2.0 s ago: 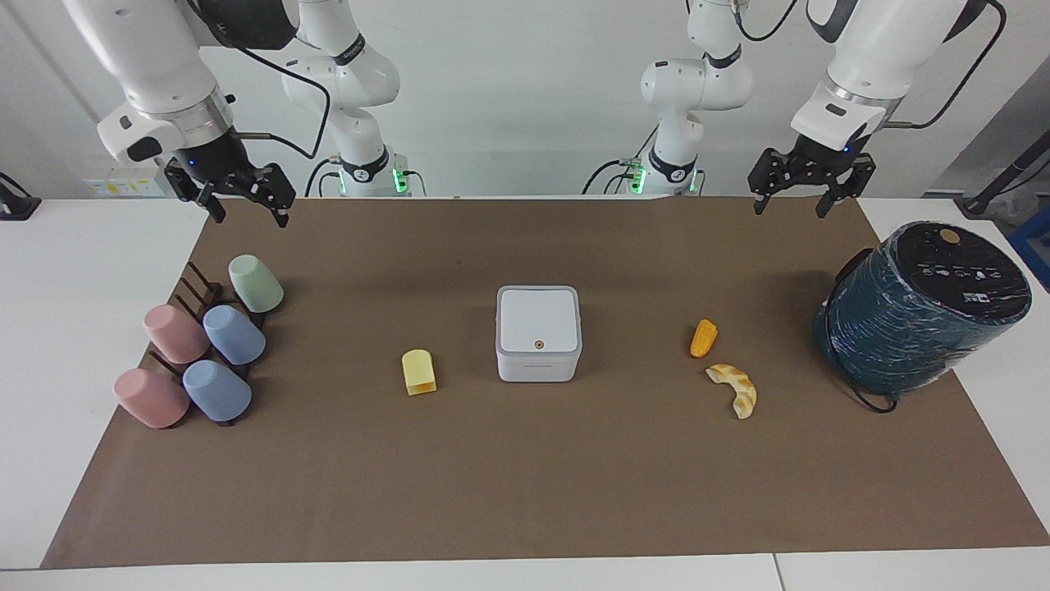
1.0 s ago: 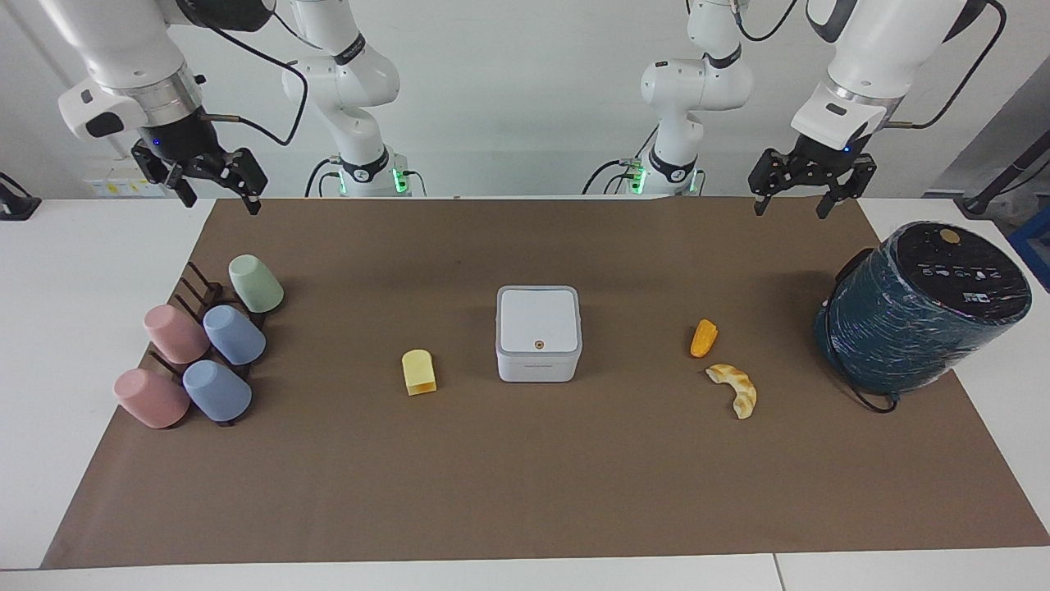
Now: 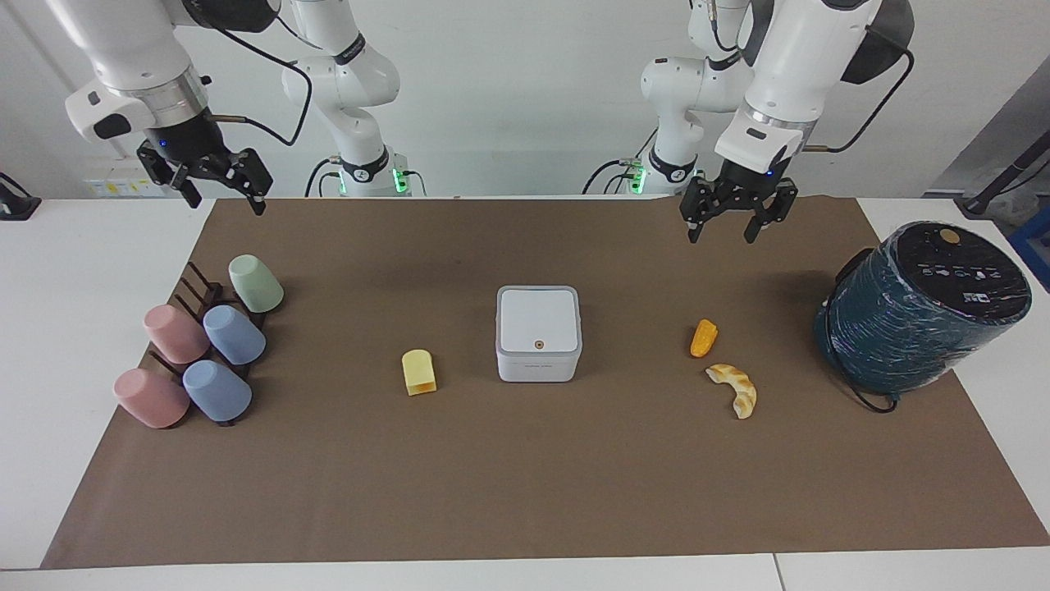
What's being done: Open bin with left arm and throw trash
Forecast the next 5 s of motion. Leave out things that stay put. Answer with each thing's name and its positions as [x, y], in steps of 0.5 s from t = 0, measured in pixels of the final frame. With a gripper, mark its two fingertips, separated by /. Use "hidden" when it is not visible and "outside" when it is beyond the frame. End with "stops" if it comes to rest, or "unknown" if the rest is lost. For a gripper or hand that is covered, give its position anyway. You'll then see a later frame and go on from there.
robot's left gripper: [699, 236]/[752, 236] [630, 294]/[646, 293] [601, 315]/[601, 315] [569, 326]/[569, 326] [558, 331]/[558, 331] [549, 341]/[550, 341] [542, 349]/[542, 349] [541, 351]/[541, 351] [543, 347]/[543, 347] [584, 325]/[584, 325] [677, 284]/[678, 284]
robot's right gripper: [199, 204]/[259, 211] [199, 204]/[259, 211] [200, 205]/[260, 211] [202, 205]/[262, 211] [204, 204]/[263, 211] [204, 204]/[264, 211] [204, 204]/[264, 211] [204, 204]/[264, 211] [204, 204]/[264, 211] [204, 205]/[264, 211] [249, 241]/[310, 242]

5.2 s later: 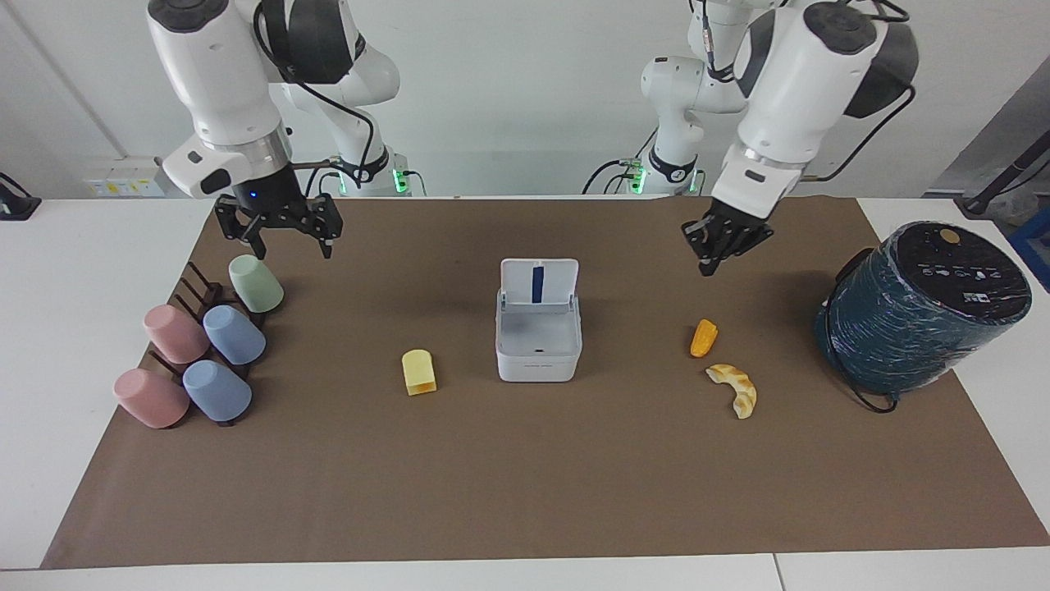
yellow food chunk: [418, 371] [418, 371] [418, 371] [418, 371] [420, 372] [416, 367] [466, 342] [516, 325] [537, 321] [528, 325] [531, 331]
robot's left gripper: [747, 254]/[747, 254] [802, 240]/[802, 240] [787, 239]/[802, 240] [770, 236]/[826, 238] [769, 245]/[826, 247] [753, 281]/[806, 282] [724, 318]/[774, 325] [705, 323]/[749, 333] [687, 333]/[724, 344] [691, 348]/[710, 354] [699, 351]/[716, 356]
robot's right gripper: [285, 276]/[345, 274] [366, 362]/[419, 352] [384, 378]/[430, 364] [400, 375]/[429, 365] [413, 371]/[417, 369] [417, 345]/[420, 344] [484, 326]/[487, 325] [535, 312]/[538, 312] [538, 313]/[542, 313] [520, 314]/[555, 310] [518, 312]/[561, 306]

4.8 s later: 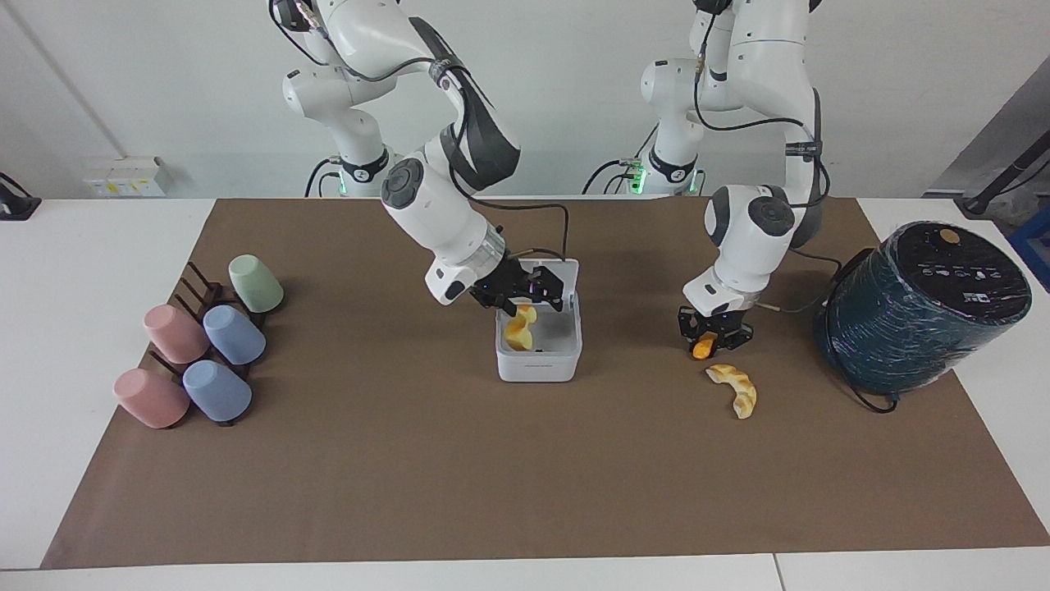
yellow food chunk: [520, 328] [545, 335] stops
small orange food piece: [705, 341] [707, 341] [657, 324] [575, 309] [555, 323] [538, 337] [530, 346] stops
robot's left gripper: [695, 351]/[712, 356] [705, 346]/[724, 351] [640, 330]/[660, 333] [557, 318]/[576, 318] [538, 335]/[556, 334] [529, 333]/[554, 333] [531, 326]/[574, 324] [663, 363]/[705, 357] [721, 373]/[759, 367] [714, 386]/[750, 380] [728, 386]/[742, 384]
robot's right gripper: [516, 313]/[558, 308] [515, 315]/[559, 308] [426, 345]/[480, 339] [312, 314]/[370, 317] [232, 277]/[290, 284] [191, 220]/[249, 229] [195, 202]/[253, 211] [211, 203]/[268, 209] stops

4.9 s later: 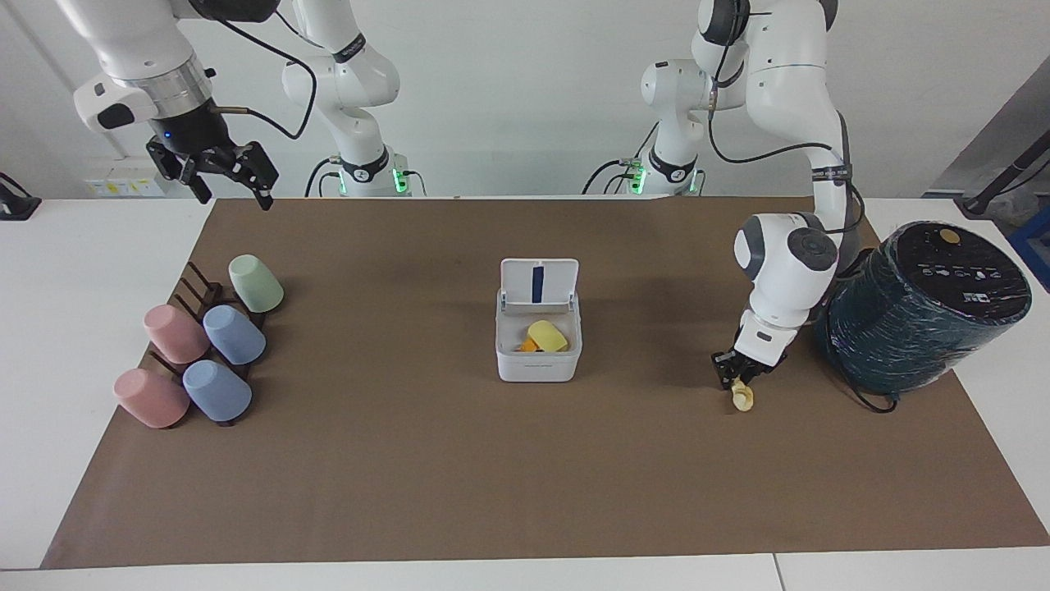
curved croissant-like piece: [740, 391] [737, 394] [738, 394] [631, 358] [572, 339] [546, 335] [537, 334] stops
robot's left gripper: [726, 387]/[745, 383] [732, 386]/[738, 385] [715, 373]/[719, 372] [606, 342]/[611, 341] [562, 325]/[566, 323] [547, 324]/[559, 320] [542, 322]/[567, 314] [624, 323]/[648, 314] [735, 299]/[762, 295] [771, 243]/[801, 242] [759, 217]/[800, 217]

